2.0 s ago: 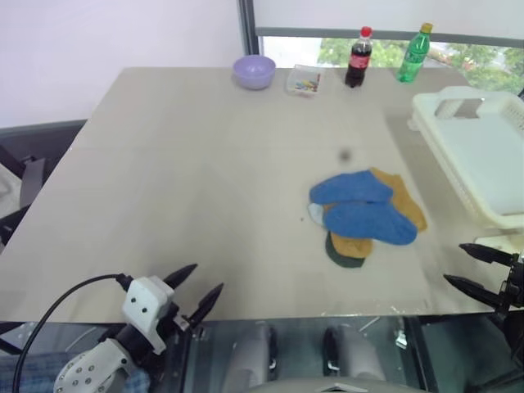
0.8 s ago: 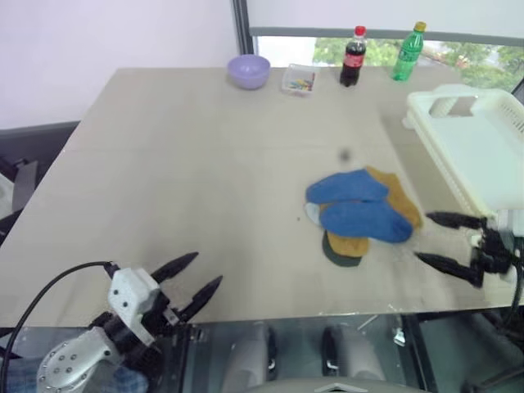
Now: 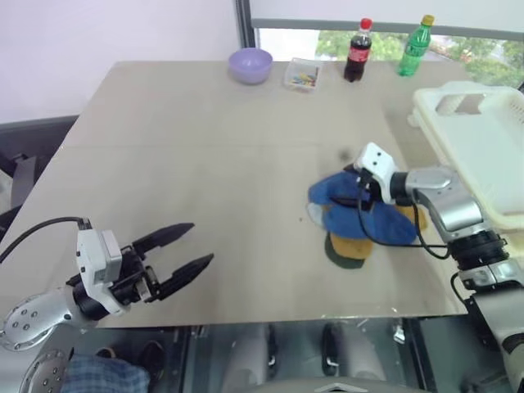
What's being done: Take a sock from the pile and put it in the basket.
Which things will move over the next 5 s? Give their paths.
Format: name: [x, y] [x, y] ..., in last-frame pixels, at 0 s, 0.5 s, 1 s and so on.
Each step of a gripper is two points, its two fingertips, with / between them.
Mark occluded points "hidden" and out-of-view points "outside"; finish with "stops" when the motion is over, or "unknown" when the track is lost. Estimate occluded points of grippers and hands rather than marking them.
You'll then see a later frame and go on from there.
blue sock: [349, 188] [345, 188] [313, 197] [254, 216] [234, 228] [230, 244] [233, 253] stops
blue sock: [369, 222] [366, 220] [363, 219] [363, 219] [362, 219] [359, 219] [360, 219] [362, 220] [360, 221] [356, 218] [344, 210]
mustard yellow sock: [347, 221] [344, 220] [341, 219] [338, 218] [337, 218] [332, 217] [335, 217] [339, 218] [338, 218] [333, 214] [323, 208]
light grey sock: [343, 217] [340, 216] [337, 215] [336, 214] [335, 214] [332, 214] [334, 214] [337, 214] [336, 214] [332, 213] [340, 212]
dark green sock: [346, 229] [343, 228] [340, 227] [339, 227] [338, 227] [335, 227] [337, 227] [340, 227] [340, 227] [334, 224] [336, 224]
left gripper: [195, 224]/[215, 255] [198, 229]/[217, 260] [197, 230]/[215, 261] [192, 226]/[210, 257] [192, 223]/[209, 255] [195, 224]/[210, 258] [198, 224]/[213, 257] [202, 223]/[218, 254] [206, 225]/[220, 257] stops
right gripper: [343, 169]/[329, 198] [332, 183]/[332, 187] [300, 194]/[299, 197] [257, 202]/[252, 212] [265, 205]/[256, 221] [267, 238]/[265, 244] [299, 228]/[295, 240] [337, 208]/[329, 228] [340, 214]/[338, 219] [334, 206]/[332, 211] [323, 198]/[321, 202]

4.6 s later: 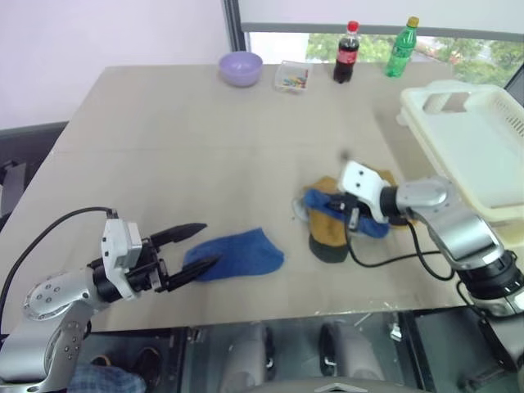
blue sock: [346, 213] [343, 210] [339, 207] [324, 205] [287, 204] [251, 206] [240, 206] [239, 206] [237, 208] [235, 212] [239, 219]
mustard yellow sock: [327, 211] [323, 207] [318, 204] [316, 202] [314, 202] [309, 202] [311, 202] [309, 202] stops
light grey sock: [328, 211] [342, 213] [356, 214] [362, 214] [362, 213] hidden [360, 211] stops
dark green sock: [330, 223] [337, 224] [344, 224] [347, 224] [346, 224] [343, 224] stops
left gripper: [208, 224]/[222, 256] [210, 224]/[224, 256] [212, 224]/[226, 256] [213, 223]/[227, 255] [212, 223]/[225, 255] [209, 225]/[223, 255] [196, 203]/[215, 227] [189, 186]/[207, 201] [197, 191]/[210, 203] [201, 207]/[204, 210] [197, 225]/[199, 228]
right gripper: [326, 200]/[324, 205] [322, 197]/[320, 202] [318, 195]/[316, 199] [302, 194]/[300, 197] [266, 190]/[263, 195] [231, 174]/[224, 188] [256, 180]/[247, 195] [276, 209]/[272, 215] [275, 212]/[273, 215] [274, 213]/[273, 216] [281, 206]/[280, 209]

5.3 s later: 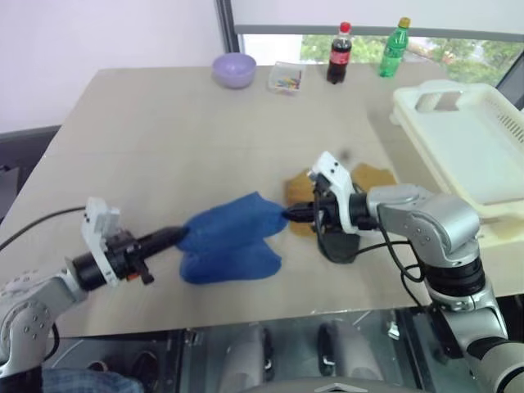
blue sock: [232, 259] [232, 259] [232, 259] [232, 259] [233, 259] [235, 259] [233, 257] [233, 256] [237, 255] [243, 257] [252, 260]
blue sock: [234, 223] [236, 254] [235, 255] [234, 257] [235, 257] [236, 257] [233, 255] [233, 254] [237, 254] [243, 255] [252, 259]
left gripper: [187, 228]/[188, 232] [188, 254]/[190, 257] [191, 254]/[192, 257] [193, 254]/[194, 257] [195, 255]/[197, 258] [199, 255]/[201, 258] [191, 243]/[206, 255] [196, 235]/[217, 247] [219, 245]/[227, 252] [233, 249]/[234, 253] [242, 246]/[243, 251]
right gripper: [282, 212]/[282, 215] [286, 249]/[285, 252] [282, 252]/[282, 256] [279, 256]/[278, 259] [265, 239]/[262, 253] [246, 225]/[242, 251] [250, 234]/[247, 258] [252, 237]/[248, 261] [251, 237]/[248, 261] [250, 235]/[248, 260] [249, 233]/[248, 259]

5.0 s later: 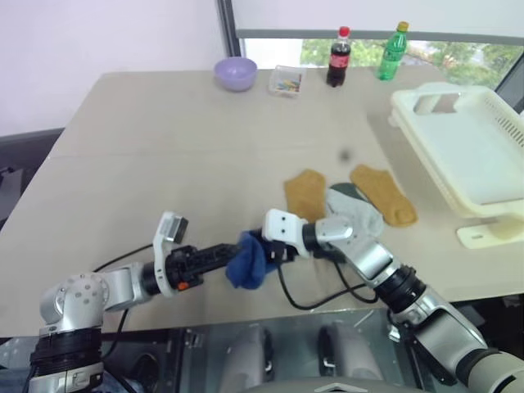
blue sock: [252, 260] [252, 260] [252, 260] [252, 257] [253, 247] [254, 238] [253, 237] [249, 238] [246, 239] [252, 241] [258, 243]
blue sock: [252, 259] [252, 259] [252, 259] [252, 256] [253, 247] [254, 237] [253, 236] [249, 237] [246, 238] [252, 240] [258, 242]
left gripper: [242, 246]/[243, 251] [238, 251]/[244, 270] [234, 256]/[245, 289] [236, 251]/[249, 292] [241, 232]/[255, 272] [246, 212]/[260, 252] [244, 207]/[262, 244] [241, 204]/[262, 239] [237, 201]/[262, 233] [244, 201]/[268, 233] [252, 198]/[276, 229]
right gripper: [249, 233]/[248, 259] [249, 232]/[248, 258] [250, 231]/[249, 257] [251, 229]/[250, 255] [253, 224]/[251, 250] [255, 219]/[253, 245] [255, 219]/[253, 244] [253, 221]/[251, 245] [251, 223]/[249, 246] [261, 215]/[257, 244] [273, 206]/[267, 240]

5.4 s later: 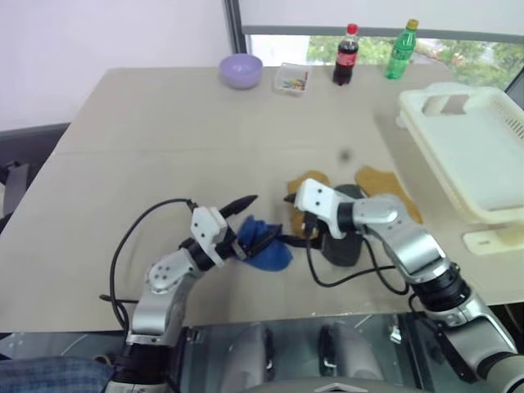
blue sock: [264, 245] [264, 245] [265, 245] [263, 245] [261, 245] [262, 249] [261, 253] [264, 255] [296, 217] [346, 189] [416, 158]
blue sock: [264, 244] [264, 244] [265, 244] [263, 244] [261, 244] [262, 248] [261, 252] [264, 255] [296, 216] [346, 188] [416, 157]
mustard yellow sock: [309, 204] [309, 204] [310, 204] [308, 204] [309, 204] [303, 204] [301, 204] [305, 204] [305, 204] [315, 204] [322, 205]
light grey sock: [359, 214] [358, 214] [359, 214] [357, 214] [358, 214] [353, 214] [351, 214] [355, 214] [355, 214] [365, 212] [369, 212]
dark green sock: [343, 225] [341, 225] [342, 224] [341, 225] [343, 225] [338, 224] [337, 224] [341, 224] [345, 221] [353, 223] [358, 223]
left gripper: [258, 196]/[282, 226] [292, 203]/[311, 235] [296, 208]/[314, 237] [249, 201]/[268, 233] [240, 224]/[253, 259] [249, 231]/[262, 266] [253, 232]/[264, 268] [256, 231]/[269, 269] [261, 219]/[277, 255] [287, 185]/[303, 219] [337, 170]/[352, 201]
right gripper: [283, 199]/[275, 237] [321, 187]/[308, 223] [331, 186]/[315, 218] [314, 206]/[296, 236] [296, 236]/[276, 254] [269, 240]/[264, 247] [272, 253]/[270, 257] [277, 259]/[276, 262] [308, 219]/[307, 223] [359, 192]/[359, 195] [426, 162]/[426, 165]

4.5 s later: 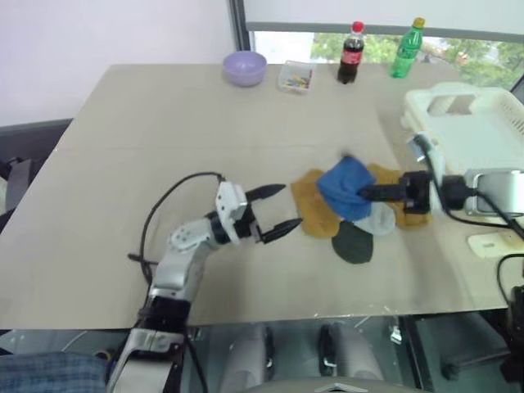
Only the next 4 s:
blue sock: [346, 189] [416, 158] [456, 151] [486, 156] [494, 168] [499, 174] [496, 174] [492, 174] [490, 174]
blue sock: [346, 188] [416, 157] [456, 151] [486, 156] [494, 168] [499, 174] [496, 174] [492, 174] [490, 174]
left gripper: [287, 185]/[303, 219] [337, 170]/[352, 201] [343, 168]/[358, 201] [352, 165]/[367, 199] [359, 161]/[373, 197] [356, 162]/[372, 197] [341, 167]/[360, 202] [326, 172]/[348, 207] [301, 192]/[325, 224]
right gripper: [359, 192]/[359, 195] [426, 162]/[426, 165] [464, 157]/[463, 160] [492, 162]/[491, 165] [499, 172]/[498, 175] [497, 183]/[495, 189] [466, 203]/[458, 219] [435, 223]/[421, 249] [421, 241]/[403, 273]

